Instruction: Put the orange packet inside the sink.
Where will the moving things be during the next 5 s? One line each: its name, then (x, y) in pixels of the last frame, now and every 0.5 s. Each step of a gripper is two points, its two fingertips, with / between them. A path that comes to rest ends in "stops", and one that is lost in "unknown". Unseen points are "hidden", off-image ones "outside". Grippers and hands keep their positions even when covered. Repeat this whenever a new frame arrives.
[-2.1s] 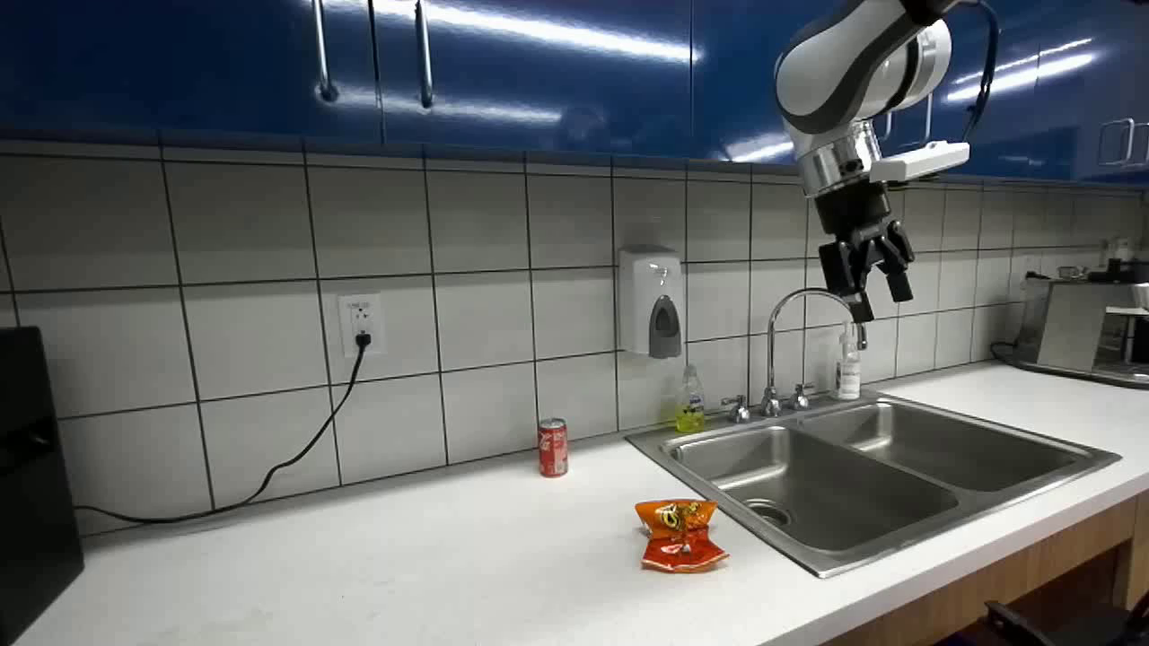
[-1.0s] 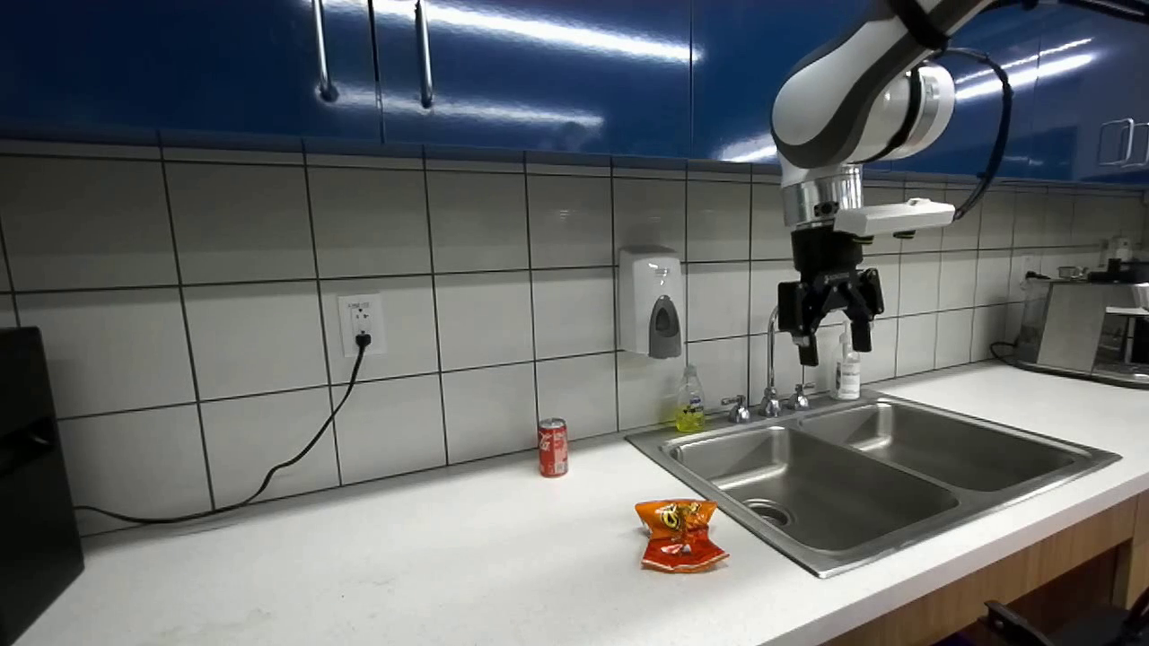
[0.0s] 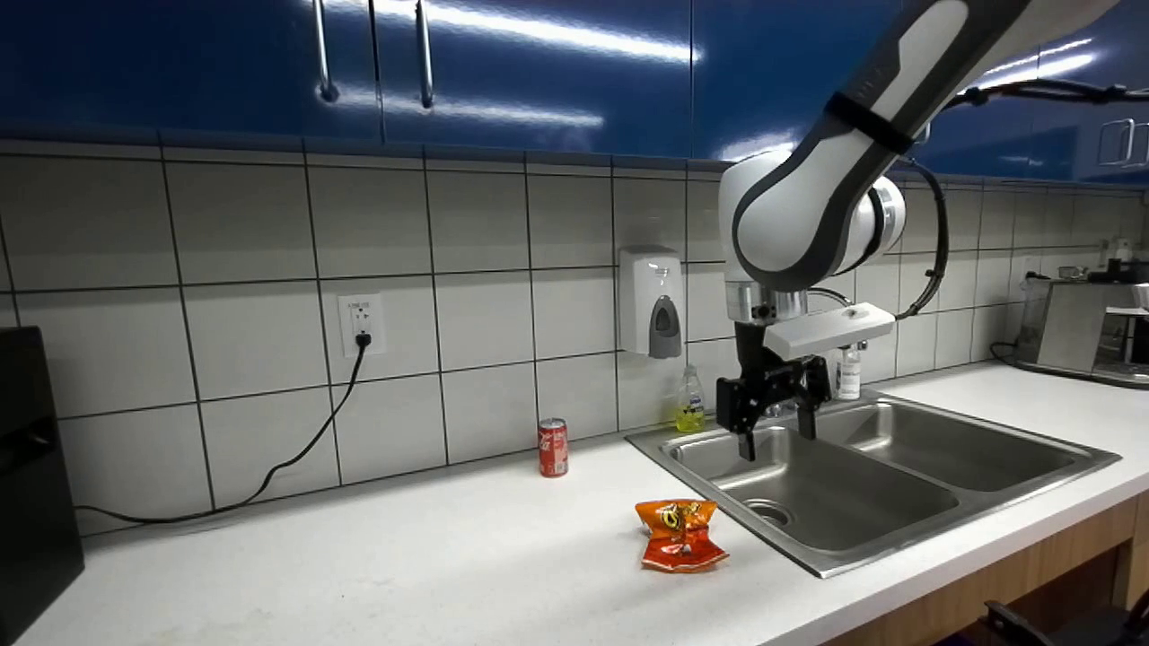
orange snack packet: (680, 535) (680, 535) (680, 535) (680, 535) (680, 535) (680, 535) (680, 535) (682, 536) (682, 537) (681, 533) (677, 505)
gripper: (803, 435)/(751, 456) (780, 465)/(727, 485) (758, 484)/(704, 503) (739, 500)/(686, 519) (728, 516)/(675, 535) (720, 521)/(668, 538) (720, 523)/(668, 538) (709, 532)/(677, 541) (692, 537)/(691, 537) (691, 535)/(690, 535) (685, 503)/(684, 503)

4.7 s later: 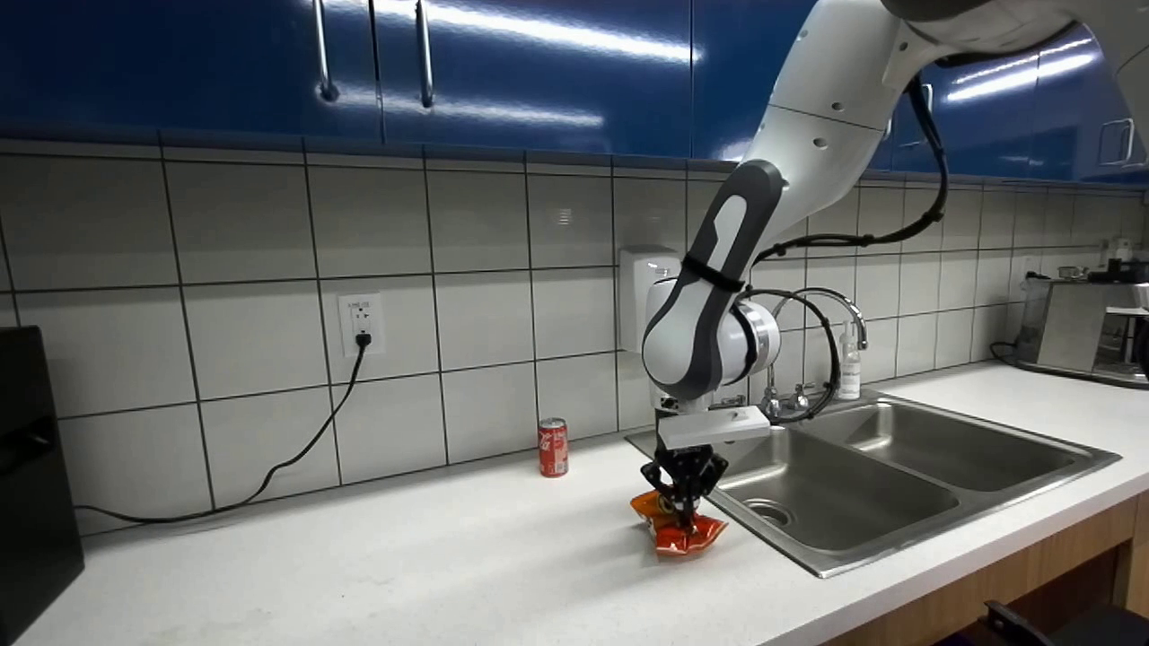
orange snack packet: (677, 522) (679, 489) (709, 454) (745, 462) (781, 471) (813, 484) (826, 513) (833, 525) stops
gripper: (687, 522)/(686, 522) (687, 491)/(687, 491) (718, 454)/(718, 454) (762, 435)/(762, 435) (796, 448)/(795, 448) (822, 489)/(821, 489) (835, 516)/(835, 516) (841, 528)/(840, 528) (852, 526)/(829, 530) (849, 494)/(801, 502) (826, 463)/(783, 473)

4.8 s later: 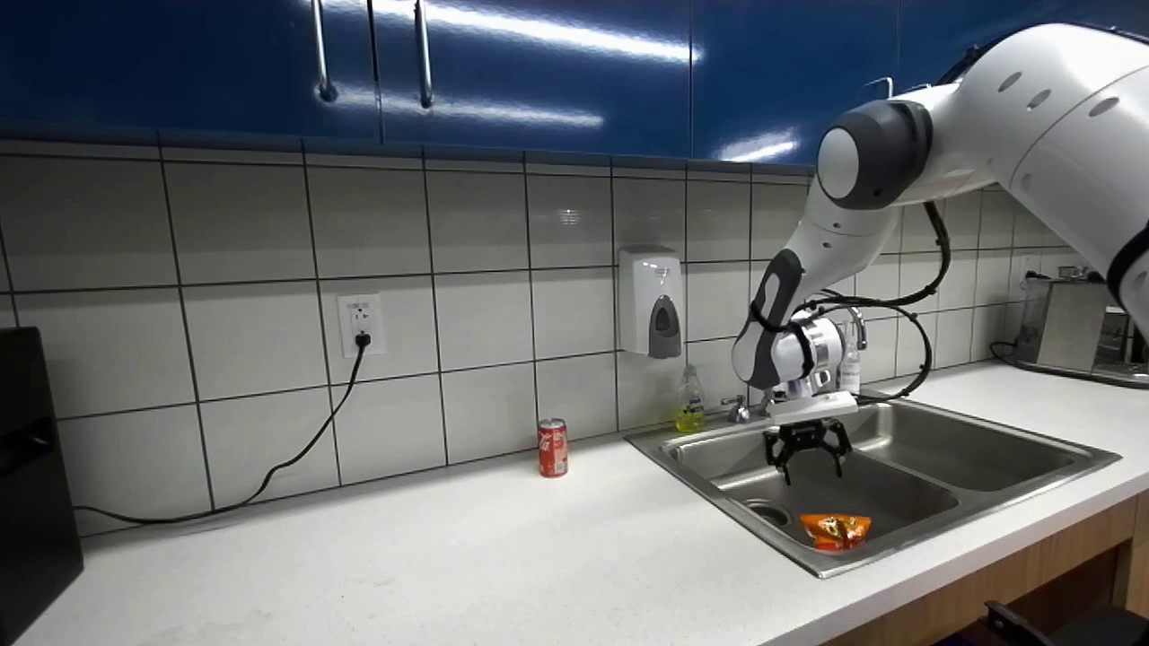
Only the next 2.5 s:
gripper: (837, 475)/(791, 484) (817, 450)/(778, 461) (848, 445)/(810, 456) (896, 444)/(857, 456) (930, 439)/(888, 451) (955, 428)/(912, 441)

